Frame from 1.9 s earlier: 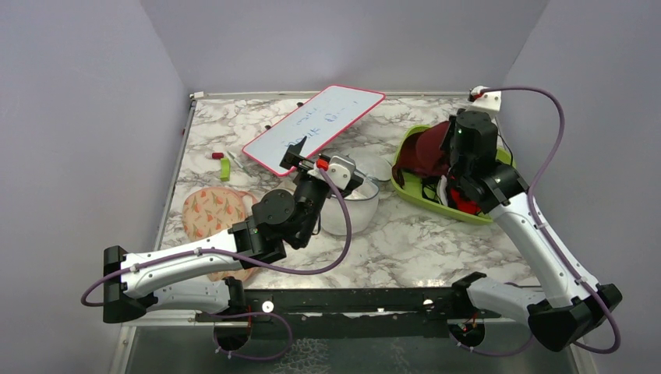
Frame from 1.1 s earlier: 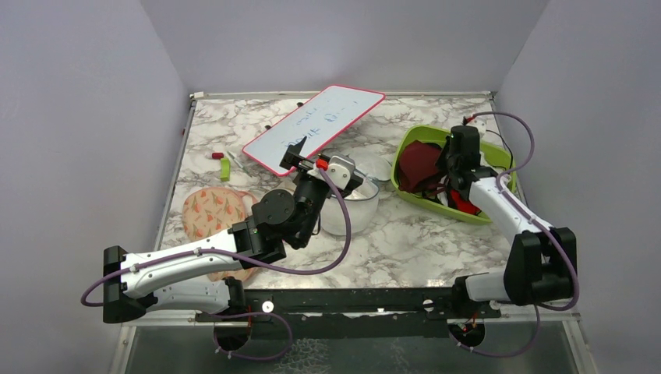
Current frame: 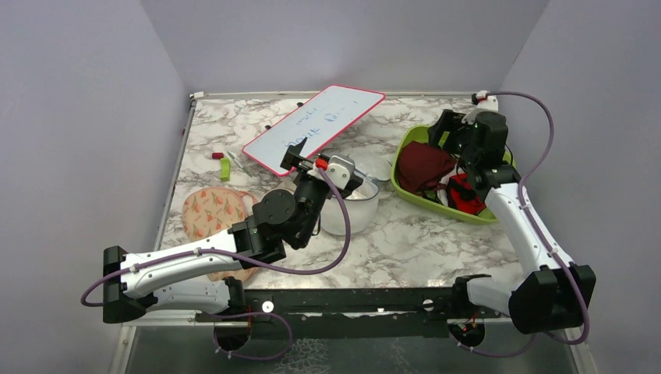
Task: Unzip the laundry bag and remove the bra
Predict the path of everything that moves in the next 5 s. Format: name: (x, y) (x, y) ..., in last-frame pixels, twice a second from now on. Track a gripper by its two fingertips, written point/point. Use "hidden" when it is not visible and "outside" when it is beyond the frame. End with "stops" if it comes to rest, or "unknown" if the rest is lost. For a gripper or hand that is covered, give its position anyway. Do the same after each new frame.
white mesh laundry bag: (351, 202) (351, 202) (351, 202) (350, 202) (348, 202) (347, 207) (348, 209) (349, 209) (354, 210) (364, 219) (366, 218)
white bra: (354, 194) (354, 194) hidden hidden hidden (349, 199) (349, 201) (350, 201) (354, 195) (361, 197) (369, 166)
robot's right gripper: (429, 129)/(454, 133) (346, 177)/(355, 170) (344, 199)/(355, 192) (343, 202)/(361, 192) (345, 208)/(355, 201) (353, 198)/(355, 197) (353, 203)/(359, 199) (356, 206)/(357, 206) (355, 195)/(357, 194) (352, 185)/(353, 184) (370, 156)/(372, 156)

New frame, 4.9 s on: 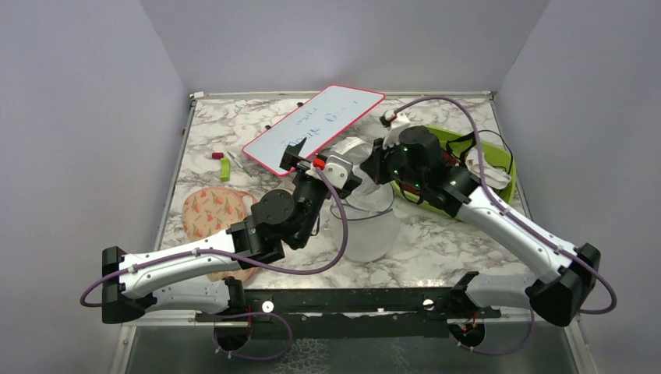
white mesh laundry bag: (366, 219) (366, 216) (366, 216) (366, 216) (366, 216) (366, 216) (365, 216) (362, 221) (344, 228) (339, 227) (339, 227)
white bra: (362, 172) (394, 141) (416, 149) (435, 163) (440, 164) stops
robot's right gripper: (361, 165)/(363, 164) (407, 139)/(409, 139) (446, 149)/(448, 150) (447, 171)/(448, 172) (447, 169)/(450, 172) (451, 149)/(472, 160) (393, 153)/(413, 152) (336, 218)/(348, 213) (296, 222)/(310, 219) (325, 189)/(347, 183) (356, 190)/(371, 186)

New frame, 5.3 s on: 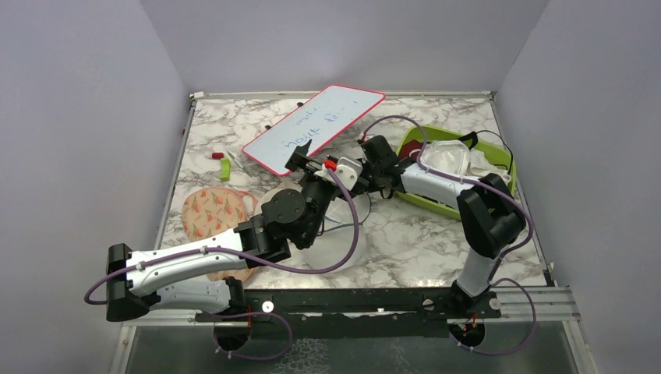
white mesh laundry bag: (339, 227) (339, 227) (341, 225) (348, 218) (360, 205) (363, 203) (361, 206) (359, 209) stops
robot's right gripper: (355, 189)/(370, 186) (360, 194)/(370, 191) (368, 190)/(369, 190) (382, 169)/(383, 168) (403, 154)/(405, 154) (393, 159)/(395, 159) (377, 180)/(378, 179) (364, 196)/(366, 195) (353, 216)/(354, 215) (343, 224)/(347, 221) (349, 205)/(369, 192)

